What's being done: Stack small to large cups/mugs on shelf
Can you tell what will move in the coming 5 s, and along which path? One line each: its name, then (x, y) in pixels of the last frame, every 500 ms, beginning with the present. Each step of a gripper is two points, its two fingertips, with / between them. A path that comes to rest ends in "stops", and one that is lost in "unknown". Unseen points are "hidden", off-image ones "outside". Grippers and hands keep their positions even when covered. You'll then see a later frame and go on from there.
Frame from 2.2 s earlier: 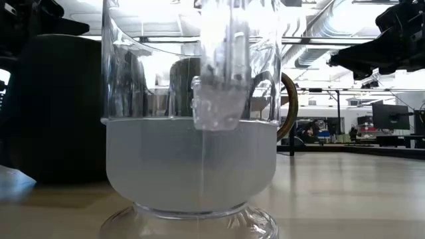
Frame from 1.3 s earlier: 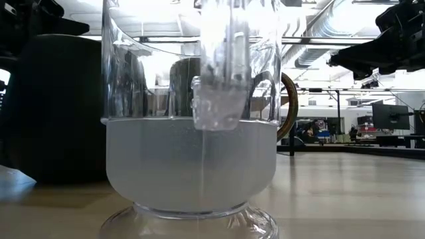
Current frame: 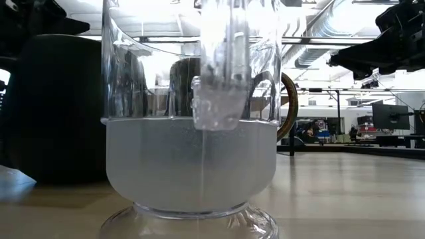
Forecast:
robot's left gripper: (108, 46)/(93, 28) (108, 48)/(99, 21) (110, 47)/(103, 21) (110, 48)/(103, 21) (108, 54)/(102, 27) outside outside outside outside outside outside
robot's right gripper: (337, 54)/(331, 59) (337, 40)/(331, 50) (337, 26)/(332, 41) (334, 32)/(330, 46) (335, 32)/(330, 45) (334, 32)/(330, 45) (334, 33)/(329, 46) (334, 33)/(329, 46) (334, 35)/(329, 47) (335, 41)/(330, 53) (337, 44)/(332, 56)

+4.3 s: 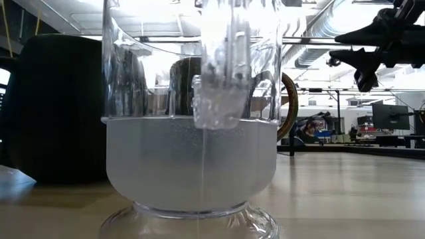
clear glass footed mug: (191, 114) (191, 114) (191, 114) (190, 114) (189, 114) (189, 114) (189, 114) (189, 114) (200, 108) (209, 95) (198, 65)
robot's left gripper: outside outside outside (206, 19)/outside (220, 41)/outside (222, 58)/(236, 1) (212, 79)/(222, 33) (211, 77)/(215, 54) (220, 73)/(221, 69) (218, 70)/(218, 70) (222, 41)/(222, 41)
robot's right gripper: (334, 41)/(329, 53) (335, 43)/(330, 55) (339, 44)/(333, 56) (339, 47)/(333, 59) (338, 51)/(333, 63) stops

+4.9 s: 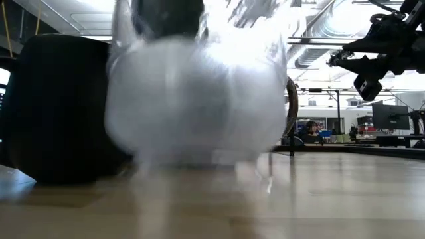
clear glass footed mug: (198, 69) (199, 47) (201, 25) (200, 12) (194, 11) (189, 11) (183, 24) (182, 39) (179, 47) (177, 54) (176, 61)
robot's left gripper: (217, 51)/(217, 51) outside outside outside (200, 11)/(200, 11) outside (187, 18)/(187, 18) (186, 28)/(186, 28) (182, 38)/(182, 38) (175, 45)/(175, 45) (176, 58)/(176, 58)
robot's right gripper: (341, 50)/(336, 62) (341, 50)/(336, 63) (341, 50)/(336, 63) (341, 50)/(336, 63) (337, 51)/(332, 64) (333, 53)/(329, 65) (333, 53)/(330, 65) (341, 52)/(334, 62) stops

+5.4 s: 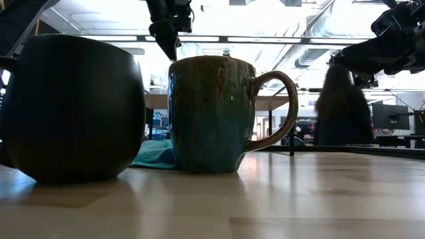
clear glass footed mug: (177, 68) (176, 69) (175, 70) (173, 74) stops
robot's left gripper: (175, 65)/(175, 65) (174, 65)/(174, 65) (173, 69)/(173, 69) (173, 72)/(173, 72) stops

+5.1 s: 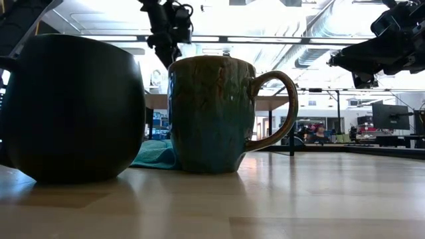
clear glass footed mug: (172, 76) (173, 81) (174, 81) (177, 81) (179, 81) (181, 81) (181, 81) (181, 81) (181, 81) (181, 81) hidden
robot's left gripper: (174, 76)/(173, 76) (174, 85)/(173, 84) (172, 85)/(172, 84) (170, 85)/(170, 85) (168, 85)/(168, 85) (166, 85)/(166, 84) (164, 84)/(164, 84) (165, 84)/(166, 84) (165, 85)/(169, 84) (165, 85)/(169, 84) (167, 77)/(171, 76)

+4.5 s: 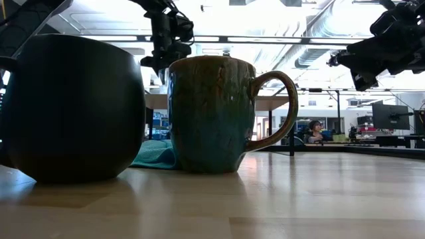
robot's left gripper: (165, 85)/(169, 84) (167, 77)/(171, 76) (165, 48)/(169, 46) (158, 29)/(162, 26) (154, 9)/(156, 5) outside outside outside outside outside outside
robot's right gripper: (346, 49)/(337, 59) (345, 49)/(337, 59) (345, 49)/(337, 59) (345, 50)/(337, 59) (345, 50)/(337, 59) (342, 45)/(334, 54) (340, 36)/(333, 46) (345, 4)/(337, 15) outside stops

